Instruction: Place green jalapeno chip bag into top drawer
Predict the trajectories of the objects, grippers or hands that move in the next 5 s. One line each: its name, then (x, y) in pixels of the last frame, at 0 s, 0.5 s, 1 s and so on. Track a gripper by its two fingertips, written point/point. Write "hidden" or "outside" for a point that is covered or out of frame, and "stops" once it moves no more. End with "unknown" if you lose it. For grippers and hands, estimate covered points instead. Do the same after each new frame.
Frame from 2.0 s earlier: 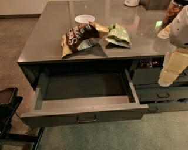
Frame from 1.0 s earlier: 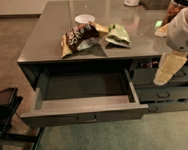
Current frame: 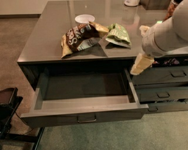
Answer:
robot gripper: (133, 74)/(141, 28) (132, 68)/(144, 21) (130, 66)/(143, 20) (120, 60)/(133, 22) (113, 54)/(125, 25) (110, 53)/(124, 23) (109, 49)/(124, 21) (111, 45)/(125, 22) (112, 46)/(128, 23) (112, 45)/(127, 24) (114, 42)/(124, 27)

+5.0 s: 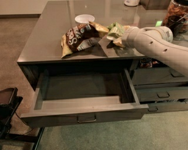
green jalapeno chip bag: (118, 33) (118, 33) (118, 33) (119, 29) (121, 20) (128, 9) (130, 4) (129, 3) (130, 1) (131, 0) (129, 0)
robot gripper: (114, 42)/(124, 27) (116, 40)/(121, 32) (116, 39)/(120, 35) (119, 34)/(122, 29) (125, 22)/(127, 17) (134, 10)/(136, 5) (137, 4)/(139, 0) (138, 3)/(139, 0) (145, 0)/(144, 0) outside outside

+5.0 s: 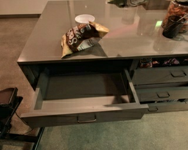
green jalapeno chip bag: (129, 0) (129, 14) (130, 27) (129, 45) (125, 72) (123, 84) (121, 88) (117, 87) (111, 84) (105, 82) (98, 82)
robot gripper: outside outside outside (148, 43)/(146, 32) (140, 72)/(137, 63) (136, 82)/(133, 75) (134, 86)/(131, 79) (127, 86)/(125, 80) (120, 85)/(118, 79) (114, 82)/(112, 77) (105, 82)/(103, 77)

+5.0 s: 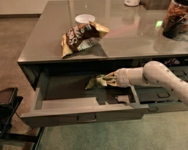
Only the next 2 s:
green jalapeno chip bag: (98, 82) (93, 80) (91, 80) (92, 80) (94, 80)
robot gripper: (105, 82)/(103, 77) (100, 83)/(99, 78) (98, 83)/(97, 79) (98, 85)/(96, 78) (99, 91)/(96, 75)

